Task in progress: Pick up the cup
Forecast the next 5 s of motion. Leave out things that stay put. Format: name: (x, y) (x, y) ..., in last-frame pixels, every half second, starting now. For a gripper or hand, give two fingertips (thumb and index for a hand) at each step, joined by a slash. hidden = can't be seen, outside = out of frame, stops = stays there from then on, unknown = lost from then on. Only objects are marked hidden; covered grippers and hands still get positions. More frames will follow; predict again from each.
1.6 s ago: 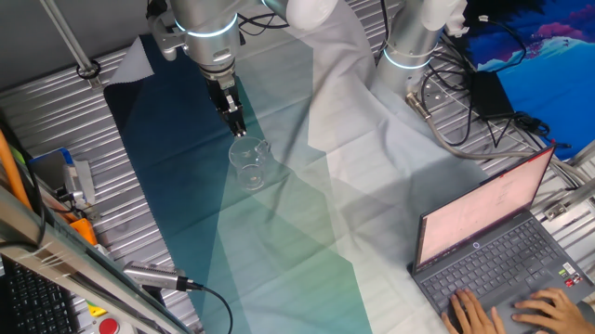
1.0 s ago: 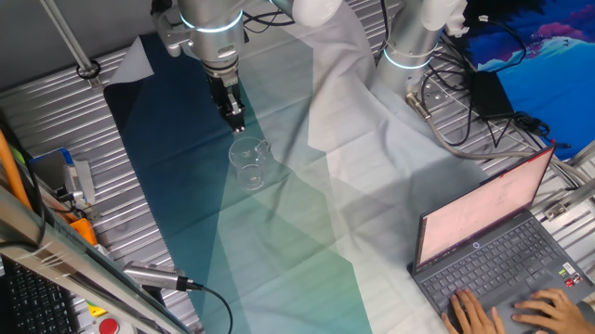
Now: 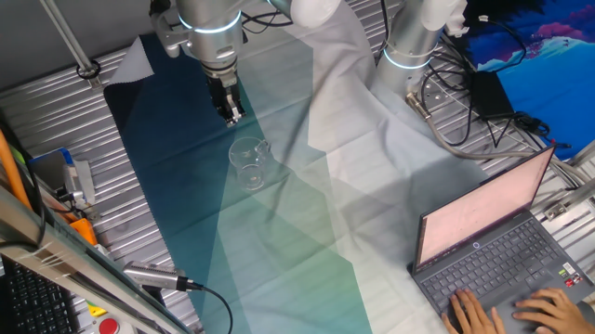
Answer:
hand on the left: (494, 308)/(468, 289) (494, 308)/(468, 289) (494, 309)/(468, 289) (494, 309)/(468, 289) (493, 310)/(469, 291) (491, 313)/(474, 295) (493, 317)/(472, 289) (500, 322)/(479, 288) (496, 321)/(470, 291) (490, 319)/(460, 292) (492, 317)/(465, 289)
hand on the right: (511, 316)/(514, 304) (519, 289)/(515, 275) (526, 262)/(516, 246) (530, 314)/(517, 299) (522, 309)/(517, 300) (539, 282)/(529, 262) (529, 290)/(511, 266) (529, 291)/(514, 264) (533, 294)/(521, 270) (535, 304)/(525, 285) (521, 315)/(518, 302)
gripper: (231, 123)/(231, 123) (231, 123)/(231, 123) (231, 123)/(231, 123) (231, 123)/(231, 123) (231, 123)/(231, 123) (232, 129)/(232, 129) (232, 139)/(232, 139) (232, 138)/(232, 138) (232, 132)/(232, 132) (232, 115)/(232, 115) (235, 108)/(235, 108)

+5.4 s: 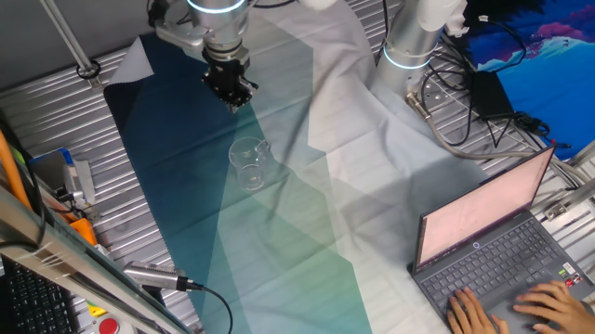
hand on the right: (514, 308)/(517, 299) (533, 315)/(526, 304) (539, 322)/(528, 309) (542, 326)/(522, 311) (542, 326)/(522, 310) (542, 326)/(522, 310) (542, 326)/(522, 310) (542, 326)/(522, 310) (542, 326)/(522, 310) (541, 326)/(522, 310) (533, 323)/(522, 308)
gripper: (233, 109)/(233, 109) (235, 108)/(235, 108) (235, 108)/(235, 108) (236, 110)/(235, 110) (253, 119)/(245, 116) (274, 128)/(253, 120) (274, 137)/(253, 127) (274, 147)/(254, 136) (270, 151)/(251, 140) (270, 155)/(252, 144) (271, 154)/(254, 144)

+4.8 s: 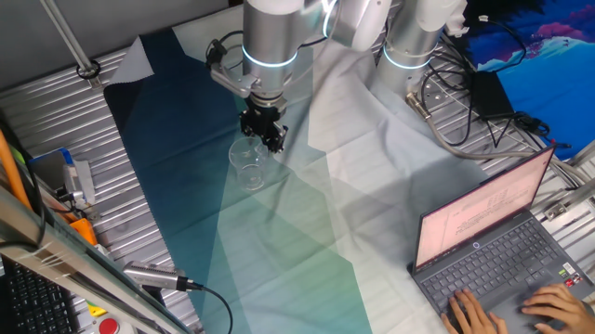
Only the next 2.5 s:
clear plastic cup: (249, 163) (248, 163) (246, 159) (244, 152) stops
hand on the right: (541, 326)/(522, 310) (521, 320)/(520, 305) (514, 315)/(519, 302) (515, 312)/(517, 299) stops
gripper: (271, 154)/(253, 143) (268, 154)/(256, 147) (263, 151)/(258, 148) (261, 140)/(256, 137) stops

